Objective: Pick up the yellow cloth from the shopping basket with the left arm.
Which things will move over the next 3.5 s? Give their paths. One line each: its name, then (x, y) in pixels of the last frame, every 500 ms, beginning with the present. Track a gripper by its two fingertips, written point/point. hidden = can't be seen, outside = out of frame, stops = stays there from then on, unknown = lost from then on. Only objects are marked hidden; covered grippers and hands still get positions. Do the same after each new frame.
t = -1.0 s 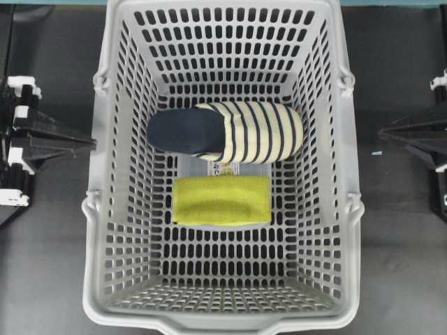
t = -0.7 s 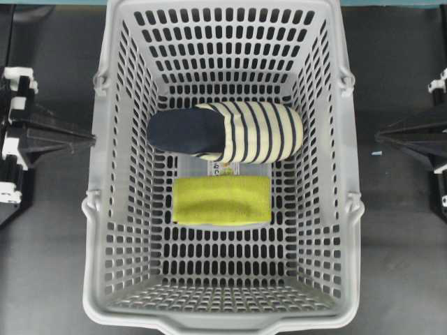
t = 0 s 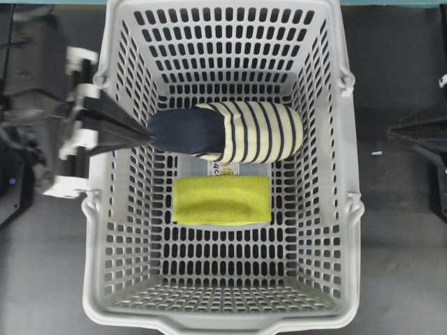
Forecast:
yellow cloth: (221, 200) (221, 200) (221, 200) (221, 201) (221, 201) (223, 198) (225, 183) (225, 176)
robot's left gripper: (167, 131)/(167, 137) (204, 142)/(204, 150) (246, 155)/(245, 210) (238, 178)/(236, 227) (232, 186)/(229, 226) (237, 195)/(237, 210) (248, 172)/(247, 191) (242, 164)/(241, 183)
robot's right gripper: (404, 136)/(402, 118) (403, 156)/(399, 100) (403, 155)/(399, 99) (403, 153)/(400, 97) stops

